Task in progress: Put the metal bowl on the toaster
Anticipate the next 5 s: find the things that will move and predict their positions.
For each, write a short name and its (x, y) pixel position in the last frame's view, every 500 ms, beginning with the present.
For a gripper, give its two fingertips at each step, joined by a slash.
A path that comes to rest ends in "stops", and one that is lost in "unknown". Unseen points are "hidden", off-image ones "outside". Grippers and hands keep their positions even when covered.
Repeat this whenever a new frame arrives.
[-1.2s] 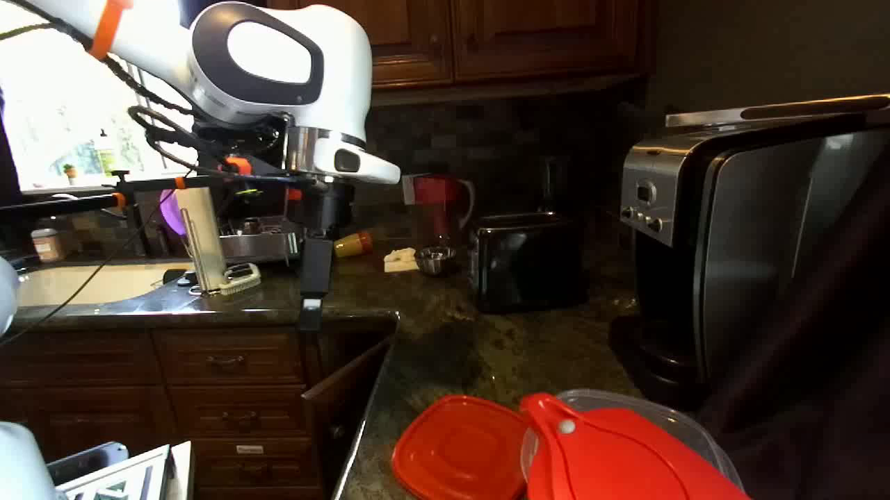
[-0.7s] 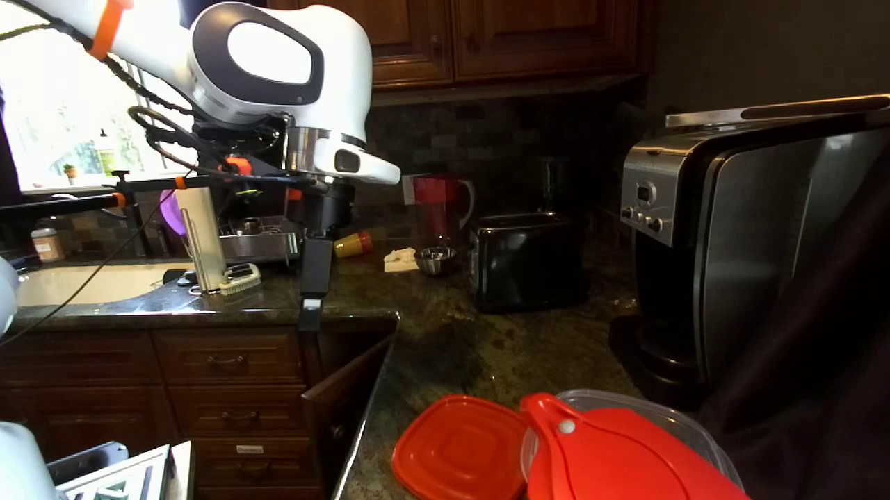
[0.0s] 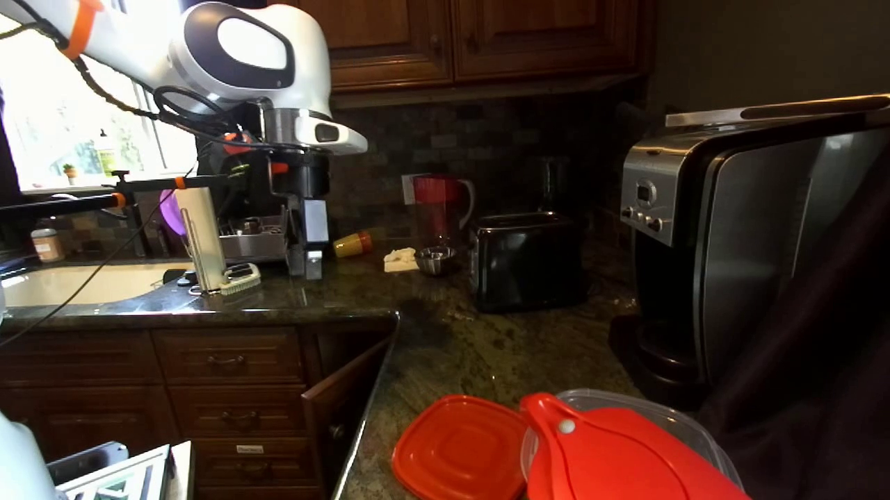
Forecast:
gripper: (315, 282)/(300, 277) (311, 225)/(288, 225) (314, 228)/(290, 227) (351, 200)/(318, 200) (350, 203)/(316, 202) (359, 204)/(326, 203) (392, 230)/(362, 232) (403, 232)/(373, 235) (423, 243)/(394, 245) (431, 257)/(406, 260) (425, 260)/(417, 261)

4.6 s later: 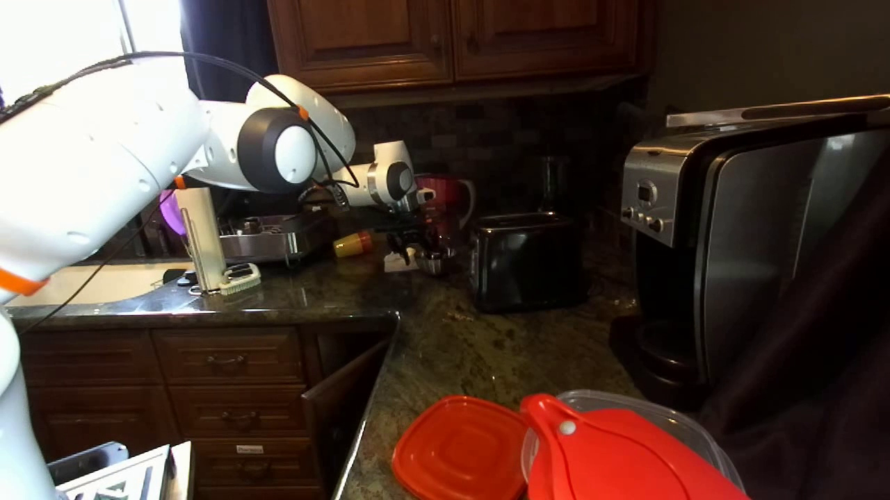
small metal bowl: (435, 260) (435, 260) (432, 249) (433, 192) (445, 183) (462, 176) (490, 183) (501, 202) stops
gripper: (431, 260)/(409, 262) (423, 259)/(418, 260) (417, 247)/(416, 247) (420, 189)/(419, 189) (442, 170)/(441, 170) (450, 175)/(449, 175) (482, 182)/(481, 183) (496, 201)/(495, 202) (507, 184)/(496, 188) (495, 147)/(480, 152) (489, 140)/(475, 142)

